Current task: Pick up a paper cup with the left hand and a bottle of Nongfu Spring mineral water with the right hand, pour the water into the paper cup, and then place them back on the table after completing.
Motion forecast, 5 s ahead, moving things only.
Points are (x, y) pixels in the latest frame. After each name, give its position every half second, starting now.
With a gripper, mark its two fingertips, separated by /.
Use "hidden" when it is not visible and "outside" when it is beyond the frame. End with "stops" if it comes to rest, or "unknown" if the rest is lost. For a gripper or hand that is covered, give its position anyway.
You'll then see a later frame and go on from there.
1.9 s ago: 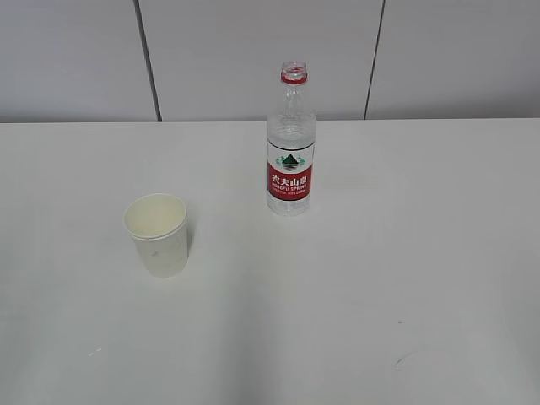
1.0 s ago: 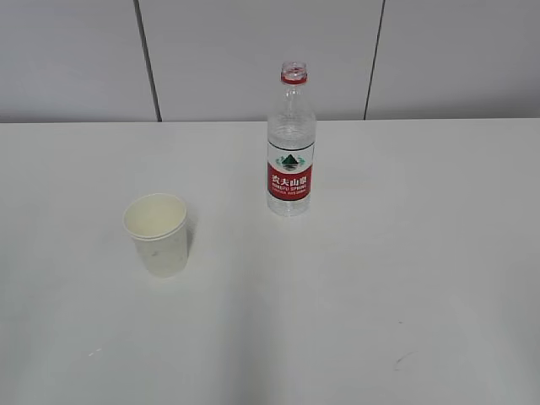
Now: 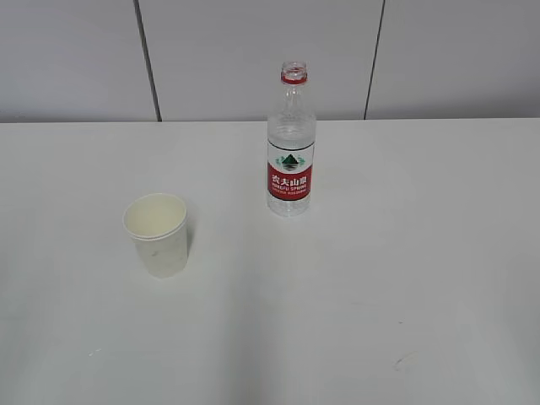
robot's left gripper: outside outside outside outside outside outside/(5, 153) (11, 205)/(54, 213) (73, 256)/(108, 269) (118, 258)/(147, 276) (143, 243)/(170, 259) (155, 240)/(180, 256)
robot's right gripper: outside outside outside outside outside (446, 155)/(499, 139) (392, 194)/(435, 175) (372, 212)/(410, 193) (366, 218)/(403, 200) (361, 216)/(398, 197) (357, 215)/(393, 196)

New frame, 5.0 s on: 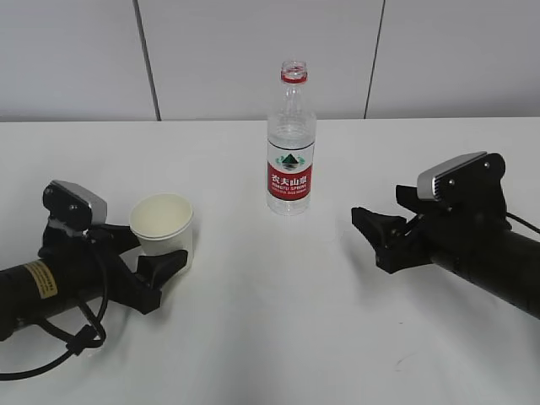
white paper cup: (163, 233) (161, 232) (161, 230) (161, 230) (161, 230) (161, 230) (161, 230) (164, 212) (170, 196) (175, 193) (181, 190)
clear water bottle with red label: (291, 145) (291, 145) (291, 145) (291, 145) (291, 143) (291, 141) (291, 140) (289, 140) (279, 131) (265, 117) (250, 102)
robot's left gripper: (155, 239)/(180, 255) (155, 240)/(174, 251) (156, 237)/(174, 248) (156, 237)/(174, 248) (156, 237)/(174, 248) (156, 237)/(174, 248) (156, 237)/(174, 248) (158, 225)/(177, 235) (164, 198)/(182, 209) (170, 194)/(187, 203) (175, 197)/(192, 207)
robot's right gripper: (357, 215)/(393, 196) (353, 208)/(390, 189) (319, 193)/(351, 172) (294, 182)/(326, 158) (281, 171)/(311, 148) (276, 173)/(304, 149) (274, 172)/(297, 153) (276, 169)/(294, 155) (266, 162)/(280, 145) (258, 138)/(267, 115) (256, 127)/(261, 101)

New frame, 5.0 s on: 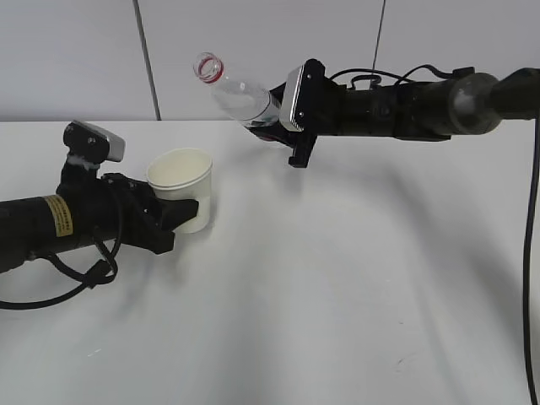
white paper cup: (181, 190) (184, 186) (186, 183) (184, 180) (183, 184) (183, 186) (182, 186) (182, 188) (182, 188) (182, 188) (173, 174)
clear water bottle with red label: (250, 102) (242, 96) (235, 90) (238, 92) (239, 88) (240, 78) (240, 78) (240, 78) (240, 78) (240, 78) (237, 62)
robot's left gripper: (175, 197)/(192, 207) (178, 189)/(195, 198) (181, 190)/(198, 200) (178, 186)/(195, 194) (177, 191)/(195, 200) (177, 193)/(194, 202) (177, 194)/(194, 203) (176, 195)/(194, 204) (176, 195)/(194, 204) (176, 195)/(194, 204) (165, 173)/(183, 180)
robot's right gripper: (256, 127)/(261, 101) (240, 115)/(241, 87) (243, 103)/(242, 75) (247, 98)/(243, 70) (250, 91)/(244, 64) (251, 79)/(245, 52) stops

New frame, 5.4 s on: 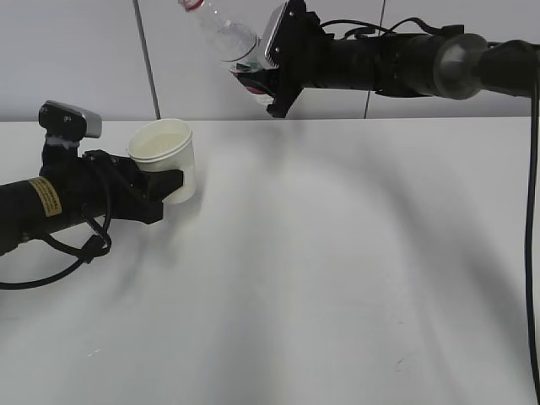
white paper cup: (164, 160) (163, 165) (169, 172) (180, 187) (191, 202) (202, 207) (209, 209) (210, 212) stops
clear water bottle with red label: (235, 47) (251, 61) (269, 85) (280, 107) (286, 128) (291, 140) (293, 146) stops
robot's left gripper: (160, 169)/(178, 177) (159, 173)/(177, 181) (163, 178)/(180, 186) (177, 195)/(193, 203) (186, 211)/(200, 221) (206, 216)/(220, 230) (203, 223)/(217, 236) (200, 217)/(222, 236) (179, 224)/(203, 245) (140, 206)/(166, 223) (64, 176)/(103, 185)
robot's right gripper: (245, 76)/(254, 52) (243, 93)/(254, 78) (267, 112)/(275, 101) (273, 139)/(280, 125) (277, 160)/(286, 144) (282, 168)/(292, 151) (282, 176)/(292, 159) (281, 179)/(293, 160) (302, 194)/(315, 165) (343, 176)/(360, 152) (374, 130)/(400, 114)

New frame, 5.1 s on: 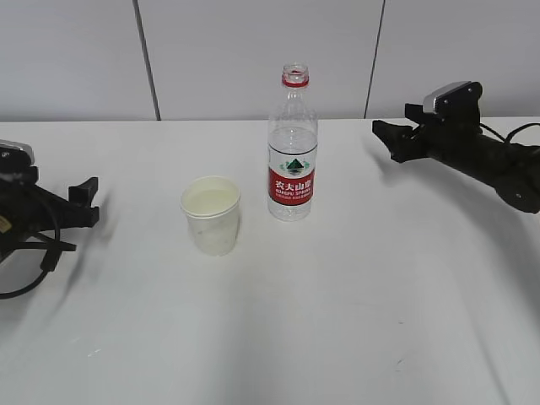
robot's left gripper: (50, 176)/(91, 182) (39, 176)/(80, 181) (47, 164)/(85, 169) (38, 136)/(77, 139) (7, 154)/(48, 159) outside/(9, 147) outside outside outside stops
robot's right gripper: (379, 128)/(406, 113) (410, 118)/(441, 105) (489, 106)/(529, 95) (500, 108)/outside (481, 73)/(523, 72) (532, 58)/outside outside outside outside stops

